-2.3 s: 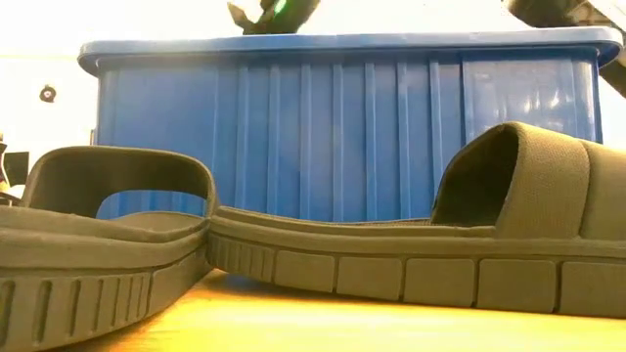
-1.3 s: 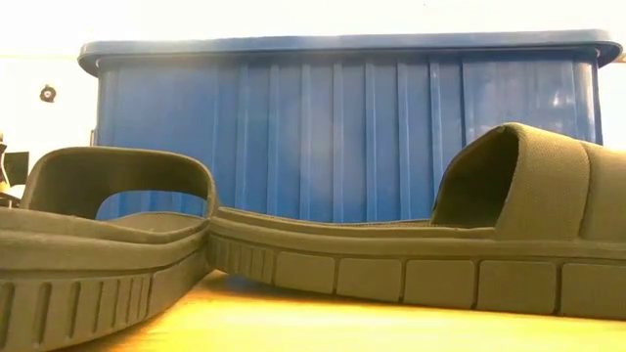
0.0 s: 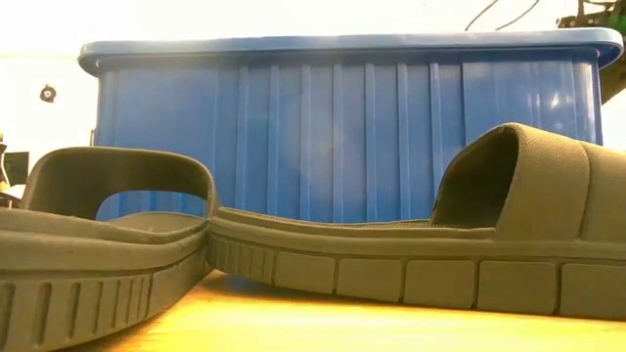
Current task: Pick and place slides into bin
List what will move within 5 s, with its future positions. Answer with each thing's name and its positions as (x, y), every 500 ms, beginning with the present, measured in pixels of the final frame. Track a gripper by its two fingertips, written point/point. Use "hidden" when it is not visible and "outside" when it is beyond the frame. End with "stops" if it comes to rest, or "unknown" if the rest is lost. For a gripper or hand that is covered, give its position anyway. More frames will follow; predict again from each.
blue plastic bin: (349, 147) (349, 147) (349, 147) (344, 147) (320, 148) (295, 150) stops
right gripper: (558, 132)/(602, 142) (547, 126)/(590, 137) (528, 108)/(570, 120) (542, 126)/(582, 136) (510, 119)/(548, 132) (479, 112)/(514, 127) (523, 161)/(562, 178) (543, 200)/(582, 210) (525, 202)/(563, 210) (508, 204)/(544, 210) (499, 203)/(531, 208)

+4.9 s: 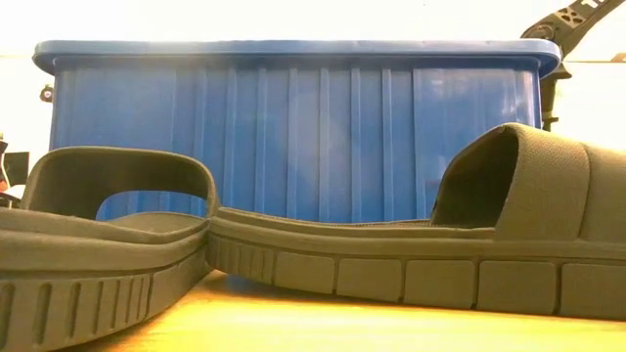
pink and white slide: hidden hidden hidden hidden (453, 35) (364, 28) (274, 31) (270, 37) (267, 43) (264, 51) (271, 45)
left gripper: outside outside outside outside outside outside outside outside outside (222, 16)/(229, 4) (244, 30)/(252, 23)
right gripper: (494, 205)/(528, 210) (518, 193)/(542, 198) (526, 163)/(542, 168) (503, 101)/(520, 106) (461, 53)/(479, 58) (371, 51)/(388, 55) (282, 55)/(296, 57) (283, 53)/(297, 54) (284, 51)/(298, 52) (291, 47)/(302, 46) (292, 46)/(305, 44)

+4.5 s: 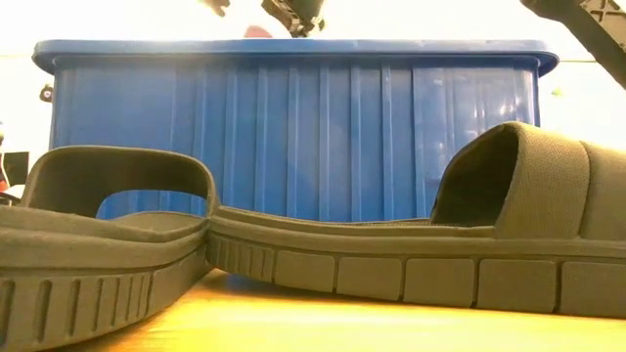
pink and white slide: (264, 51) (271, 45) (270, 42) (268, 43) (267, 42) (263, 40) (254, 38) (237, 29) hidden hidden hidden
left gripper: (222, 16)/(229, 4) (244, 30)/(252, 23) (248, 36)/(257, 26) (245, 37)/(254, 26) (245, 38)/(257, 34) (243, 44)/(254, 41) (245, 43)/(255, 41) (253, 38)/(262, 34) outside outside outside
right gripper: (291, 47)/(302, 46) (292, 46)/(305, 44) (292, 44)/(304, 40) (286, 37)/(299, 38) (277, 37)/(288, 40) (268, 35)/(276, 39) (263, 26)/(269, 30) (262, 21)/(268, 25) outside outside outside

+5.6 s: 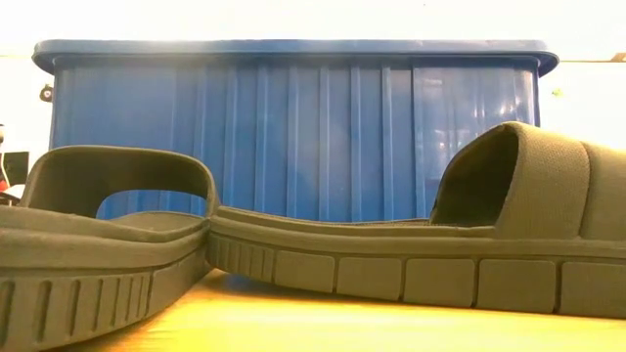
pink and white slide: hidden hidden hidden hidden hidden (274, 1) (289, 6) (297, 9) (300, 12) (303, 15) (298, 22)
right gripper: outside outside outside (373, 0)/(379, 1) (372, 1)/(378, 3) (378, 7)/(384, 7) (381, 15)/(390, 13) (382, 17)/(392, 18) (381, 15)/(392, 21) (380, 14)/(391, 25) (379, 10)/(390, 23)

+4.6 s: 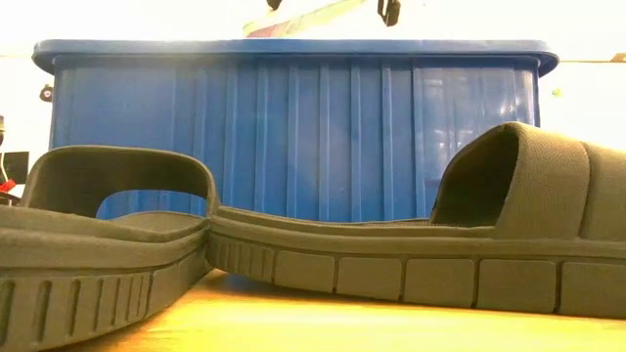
pink and white slide: (303, 16) (294, 27) (284, 40) hidden hidden hidden hidden hidden hidden hidden hidden
left gripper: (273, 10)/(279, 3) (266, 15)/(280, 7) (249, 34)/(273, 24) (234, 69)/(268, 61) (227, 107)/(271, 100) (223, 137)/(268, 132) (223, 157)/(266, 153) (224, 158)/(267, 153) (218, 144)/(261, 139) (209, 122)/(251, 117) (190, 70)/(225, 66)
right gripper: (379, 14)/(391, 25) (380, 7)/(393, 22) (374, 1)/(401, 21) (359, 2)/(405, 23) stops

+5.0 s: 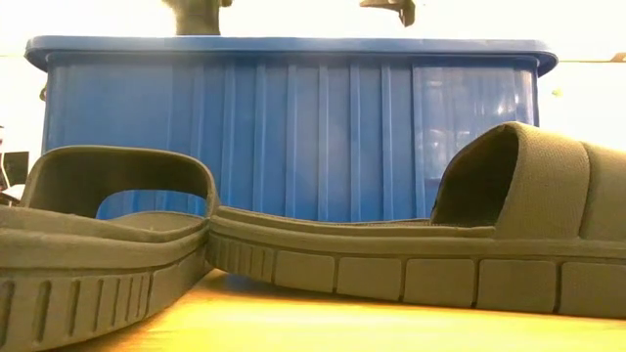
dark olive slide: (96, 244) (96, 244) (96, 244) (96, 244) (96, 244) (96, 244) (96, 244) (96, 244) (96, 244) (92, 244) (76, 242)
dark olive slide: (464, 235) (464, 235) (464, 235) (464, 235) (464, 235) (464, 235) (464, 235) (464, 235) (468, 235) (461, 235) (436, 236)
right gripper: (361, 5)/(409, 26) outside outside outside outside (509, 85)/(600, 115) (515, 131)/(599, 152) (506, 105)/(590, 153) (541, 88)/(616, 140) (556, 130)/(621, 168) (497, 135)/(599, 168)

